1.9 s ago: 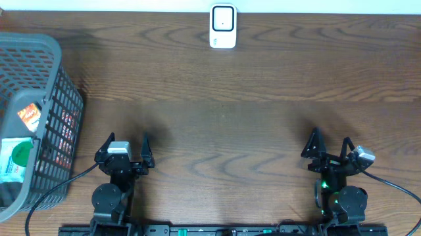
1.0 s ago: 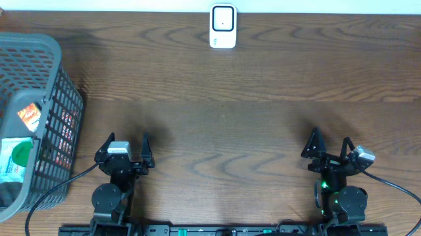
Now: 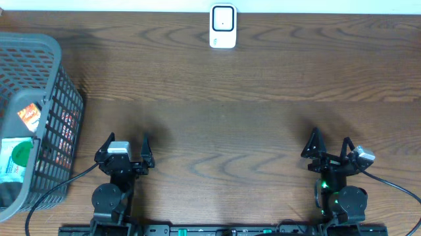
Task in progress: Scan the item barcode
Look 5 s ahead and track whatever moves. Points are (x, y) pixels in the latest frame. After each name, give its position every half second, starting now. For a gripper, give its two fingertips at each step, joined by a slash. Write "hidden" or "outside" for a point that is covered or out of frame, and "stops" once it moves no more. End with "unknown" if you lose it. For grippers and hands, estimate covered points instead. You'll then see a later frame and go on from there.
robot's left gripper: (115, 132)/(146, 133) (117, 132)/(148, 134) (136, 132)/(164, 138) (138, 118)/(168, 123) (103, 74)/(138, 74) outside/(12, 71) outside/(11, 79) outside/(13, 108) (18, 160)/(35, 133) (28, 162)/(44, 136) (36, 160)/(51, 135)

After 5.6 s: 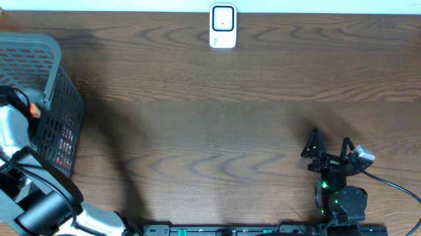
robot's left gripper: (40, 158)/(55, 133) (47, 161)/(63, 137) (48, 162)/(63, 138) (31, 155)/(47, 128) (20, 168)/(33, 140) (20, 163)/(32, 135) (19, 158)/(31, 129) (41, 161)/(50, 141) (8, 141)/(18, 118) (68, 90)/(83, 71) (159, 107)/(175, 90)

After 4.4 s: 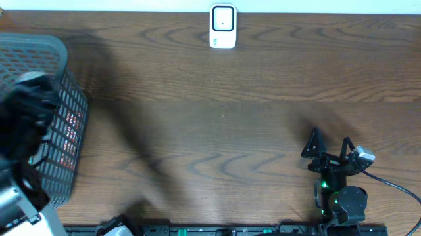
small orange and white packet: hidden (36, 117) (36, 117) (36, 117) (36, 117) (36, 117) (36, 117) hidden hidden (25, 79) (210, 80)
robot's left gripper: (37, 96)/(50, 75) (149, 102)/(166, 85) (177, 123)/(188, 108) (192, 128)/(203, 105) (143, 74)/(162, 48) outside outside/(24, 93) (20, 124)/(45, 104) (34, 123)/(48, 111) (30, 88)/(47, 72) (209, 92)/(228, 85)

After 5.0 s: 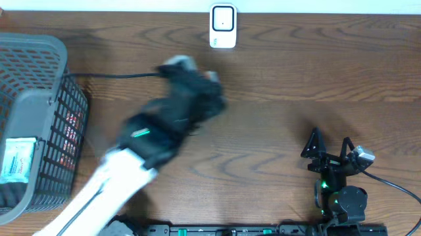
grey plastic basket: (36, 124) (36, 124) (36, 124) (36, 124) (36, 124) (36, 124) (36, 124) (36, 124) (36, 124) (35, 125) (32, 133)
small orange and white packet: (210, 80) hidden hidden (234, 124) stops
red snack wrapper: (70, 140) (70, 140) (70, 140) (70, 140) (70, 140) (70, 140) (70, 140) (70, 140) (70, 140) (69, 142) (66, 149)
robot's left gripper: (209, 92)/(228, 85) (231, 125)/(245, 110) (230, 117)/(254, 102) (55, 53)/(99, 30) outside outside/(24, 122) (7, 151)/(32, 127) (4, 164)/(32, 144) (4, 176)/(28, 161) (4, 183)/(24, 170) (20, 187)/(21, 186)

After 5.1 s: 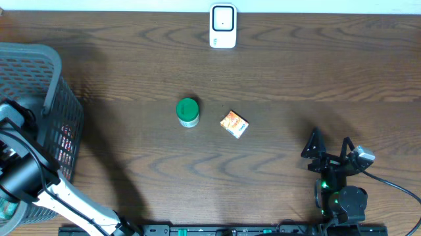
pale teal wipes packet: hidden (17, 160) (17, 160) (17, 160) (17, 160) (17, 160) hidden hidden hidden (16, 93) (114, 86)
robot's left gripper: (20, 186)/(21, 185) outside outside/(4, 116) (9, 153)/(36, 136) (9, 161)/(36, 147) outside/(23, 152) outside/(14, 168) (6, 189)/(8, 188) (10, 176)/(11, 175) (0, 71)/(1, 70) (103, 45)/(105, 45)

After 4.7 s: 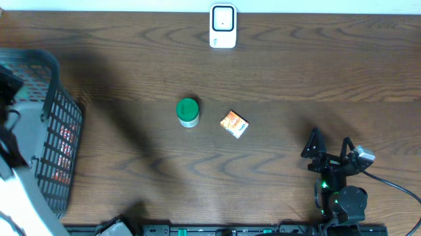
pale teal wipes packet: (7, 85) (167, 87) (273, 92) (267, 103) (262, 114) stops
robot's left gripper: outside (173, 52)/(174, 52) (284, 96)/(285, 96) (282, 118)/(282, 118) (260, 103)/(275, 107) (158, 53)/(198, 57) outside/(25, 100) outside (21, 156)/(46, 133) (50, 154)/(75, 137) (40, 162)/(52, 154)

